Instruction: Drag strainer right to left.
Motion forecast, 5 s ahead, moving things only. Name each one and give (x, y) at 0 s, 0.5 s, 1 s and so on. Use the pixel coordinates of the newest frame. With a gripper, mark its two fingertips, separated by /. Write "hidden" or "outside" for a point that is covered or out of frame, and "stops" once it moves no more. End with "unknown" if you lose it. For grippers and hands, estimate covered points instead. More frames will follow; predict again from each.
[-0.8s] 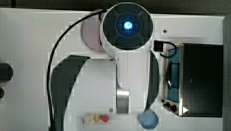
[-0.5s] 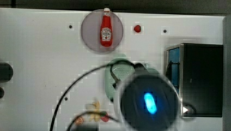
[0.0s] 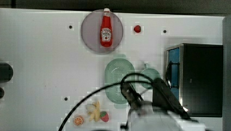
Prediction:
green oval strainer: (120, 81) (120, 81) (120, 81) (120, 81) (115, 81) (105, 76) (98, 78) (90, 79) (80, 76) (68, 78) (57, 77)
gripper: (147, 115)/(130, 90) (127, 95)/(116, 77) (124, 92)/(120, 75) (122, 88)/(119, 73) (116, 92)/(115, 78) (104, 89)/(102, 74) (94, 90)/(94, 76) (82, 88)/(82, 74) (72, 87)/(71, 72) (58, 89)/(58, 74) (46, 88)/(46, 74)

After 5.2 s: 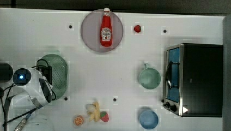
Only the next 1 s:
gripper: (44, 88)/(45, 74) (40, 87)/(40, 72) (47, 88)/(43, 73)

